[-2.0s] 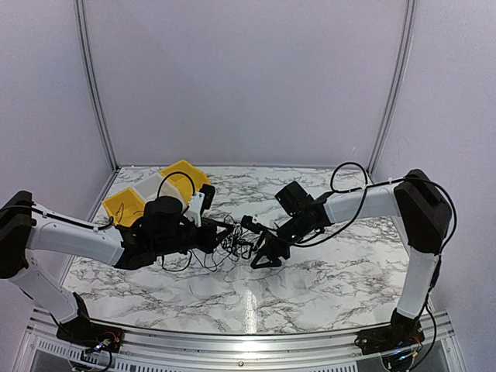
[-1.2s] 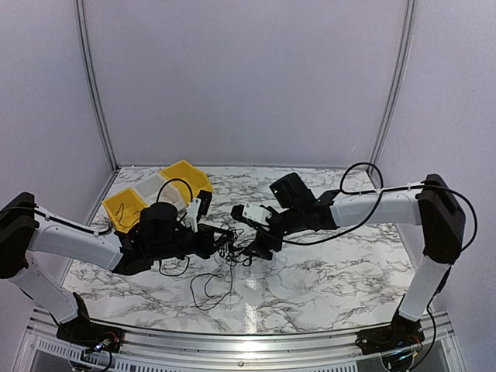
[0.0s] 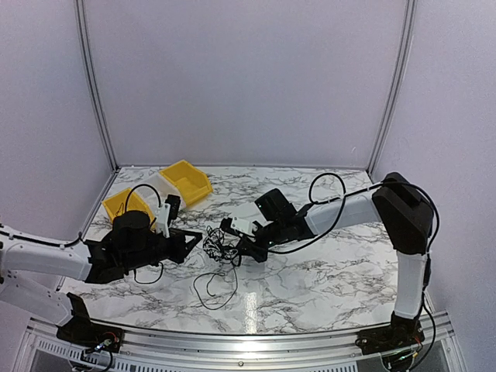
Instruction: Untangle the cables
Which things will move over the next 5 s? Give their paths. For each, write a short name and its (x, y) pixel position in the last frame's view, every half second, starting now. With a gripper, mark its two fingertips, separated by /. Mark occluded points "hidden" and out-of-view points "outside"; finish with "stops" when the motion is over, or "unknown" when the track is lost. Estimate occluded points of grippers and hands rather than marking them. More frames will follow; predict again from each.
tangled black cable bundle: (219, 257) (242, 240) (246, 235) (250, 234) stops
thin white cable: (217, 244) (182, 190) (161, 151) (159, 153) (172, 169) (177, 174) (180, 179) (182, 184) stops
thin white cable: (222, 253) (242, 238) (247, 235) (251, 234) stops
thin white cable: (220, 247) (240, 230) (245, 226) (250, 226) stops
robot's left gripper: (200, 235)/(201, 235) (127, 161)/(127, 161) (94, 88)/(95, 87) (151, 125)/(152, 125) (164, 139)/(164, 139) (175, 130)/(176, 130) (177, 148)/(178, 148) (183, 147)/(184, 147) (172, 167)/(183, 164) (171, 177)/(182, 174) (174, 193)/(187, 192)
robot's right gripper: (237, 252)/(237, 251) (259, 238)/(259, 238) (264, 235)/(264, 235) (267, 232)/(278, 217) (279, 211)/(293, 187) (279, 220)/(291, 195) (278, 225)/(289, 201) (277, 230)/(288, 206) (277, 230)/(287, 206) (277, 232)/(287, 208) (276, 236)/(285, 211)

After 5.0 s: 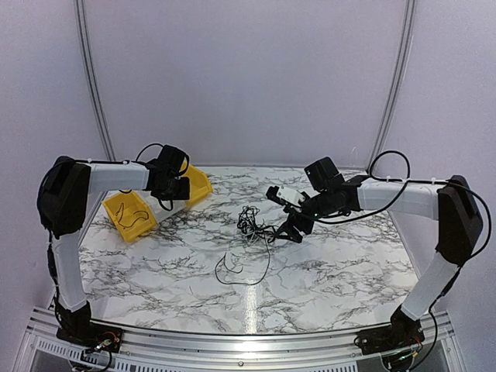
tangled black cable bundle: (253, 234) (253, 234) (253, 234) (253, 234) (253, 234) (253, 234) (253, 234) (253, 234) (247, 235) (236, 236) (227, 238)
thin white cable: (252, 234) (252, 234) (252, 234) (252, 234) (252, 234) (252, 234) (251, 234) (251, 234) (226, 185) (195, 121) (178, 77)
thin white cable: (252, 227) (252, 227) (252, 227) (252, 227) (252, 227) (252, 227) (252, 227) (252, 227) (242, 231) (228, 236) (216, 239)
robot's left gripper: (174, 193)/(187, 193) (181, 194)/(182, 194) (182, 170)/(183, 170) (186, 163)/(187, 163) (177, 166)/(190, 166) (219, 209)/(232, 210) (231, 230)/(239, 229) (236, 227)/(237, 227) (216, 190)/(217, 190) (157, 92)/(158, 92) (156, 55)/(156, 55)
robot's right gripper: (276, 236)/(285, 212) (276, 242)/(284, 218) (275, 243)/(284, 219) (275, 243)/(283, 219) (275, 243)/(284, 219) (260, 244)/(268, 220) (256, 246)/(266, 221) (257, 243)/(268, 220) (271, 233)/(279, 220) (275, 230)/(276, 228) (273, 235)/(281, 223)

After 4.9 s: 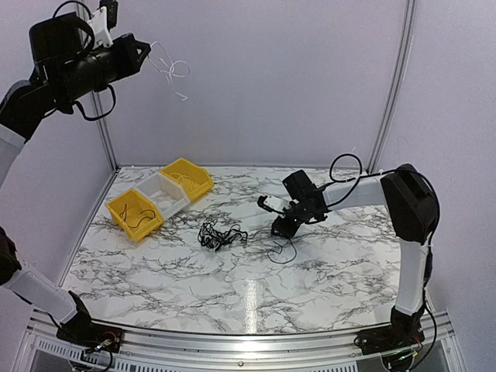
thin white cable: (171, 70) (194, 130) (198, 153) (222, 169) (248, 185) (253, 191) (251, 183) (248, 178) (244, 178) (260, 204) (251, 207)
robot's left gripper: (149, 49)/(149, 49) (177, 108)/(178, 108) (185, 134)/(186, 134) (196, 155)/(196, 155) (238, 164)/(238, 164) (244, 169)/(244, 169) (243, 174)/(250, 178) (212, 168)/(214, 168) (196, 165)/(208, 167) (228, 166)/(241, 179) (246, 183)/(248, 186)
robot's right gripper: (273, 233)/(279, 224) (276, 216)/(286, 199) (277, 216)/(287, 197) (274, 207)/(284, 189) (257, 175)/(266, 158) (253, 179)/(255, 176) (254, 179)/(254, 179) (261, 170)/(262, 170) (261, 179)/(262, 178) (257, 187)/(257, 187) (257, 188)/(257, 187)

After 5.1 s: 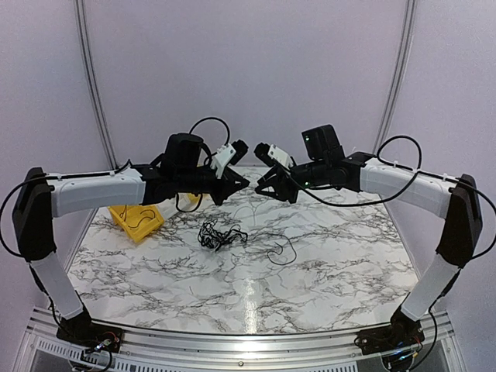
tangled black cable bundle: (227, 238) (227, 238) (227, 238) (227, 238) (227, 238) (227, 238) (227, 238) (233, 234) (223, 241) (224, 248) (236, 252)
thin white cable: (250, 207) (213, 158) (190, 175) (183, 178) stops
thin white cable: (216, 239) (216, 239) (216, 239) (216, 239) (216, 239) (216, 239) (216, 239) (223, 234) (213, 240) (215, 247) (225, 251)
robot's left gripper: (247, 183)/(247, 184) (210, 149)/(210, 149) (181, 164)/(181, 164) (166, 164)/(175, 165) (179, 153)/(194, 155) (186, 228)/(198, 229) (199, 229)/(210, 228) (215, 231)/(215, 231) (199, 234)/(199, 234) (201, 245)/(202, 245) (212, 247)/(212, 247)
robot's right gripper: (256, 191)/(259, 184) (264, 196)/(271, 181) (265, 197)/(271, 183) (264, 206)/(270, 192) (263, 219)/(268, 206) (233, 231)/(238, 215) (221, 239)/(224, 230) (231, 224)/(231, 224) (261, 240)/(263, 236) (256, 235)/(260, 220) (228, 245)/(229, 234)

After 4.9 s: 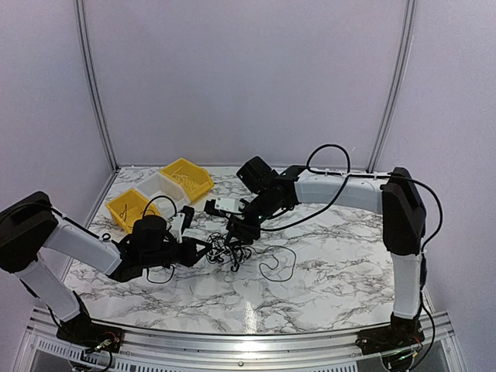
tangled black cable bundle: (236, 252) (236, 253) (237, 253) (237, 253) (237, 253) (240, 249) (246, 235) (247, 218) (234, 254) (233, 259) (232, 258)
thin white cable: (225, 251) (225, 251) (226, 251) (226, 251) (226, 250) (228, 238) (234, 213) (240, 194) (233, 225) (229, 237) (221, 245)
robot's left gripper: (211, 247)/(212, 247) (213, 246)/(213, 246) (214, 246)/(214, 246) (214, 246)/(214, 246) (214, 247)/(214, 247) (212, 250)/(213, 250) (219, 236)/(220, 236) (207, 255)/(215, 256) (190, 218)/(200, 222) (215, 230)/(224, 236) (223, 233)/(223, 233)
robot's right gripper: (227, 244)/(229, 229) (227, 244)/(228, 235) (220, 236)/(221, 230) (224, 238)/(226, 231) (226, 236)/(227, 236) (228, 227)/(228, 227) (241, 186)/(241, 186) (257, 140)/(257, 140) (239, 197)/(239, 197) (228, 218)/(228, 218) (231, 230)/(234, 217)

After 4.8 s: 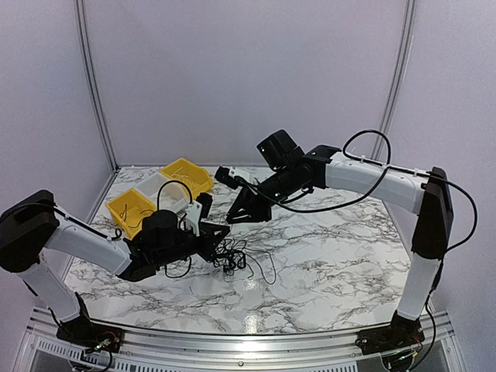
tangled black cable bundle: (234, 259) (229, 257) (227, 251) (243, 245) (277, 239) (300, 234) (306, 243) (315, 257) stops
thin white cable: (227, 243) (208, 249) (200, 250) (196, 247) (159, 245) (143, 232) (173, 196) (200, 155) (196, 157) (189, 165) (192, 168)
robot's left gripper: (228, 229)/(228, 229) (205, 252)/(205, 252) (188, 256)/(188, 256) (168, 248)/(168, 248) (142, 248)/(142, 248) (136, 245)/(137, 245) (181, 184)/(181, 184) (185, 133)/(185, 133) (179, 130)/(179, 130) (170, 140)/(170, 140) (184, 156)/(184, 156)
robot's right gripper: (228, 222)/(229, 217) (230, 260)/(234, 243) (237, 245)/(238, 243) (263, 233)/(264, 232) (302, 220)/(304, 218) (312, 224)/(320, 215) (312, 202)/(325, 183) (312, 224)/(324, 204) (312, 223)/(324, 202) (310, 225)/(322, 204) (308, 229)/(319, 207)

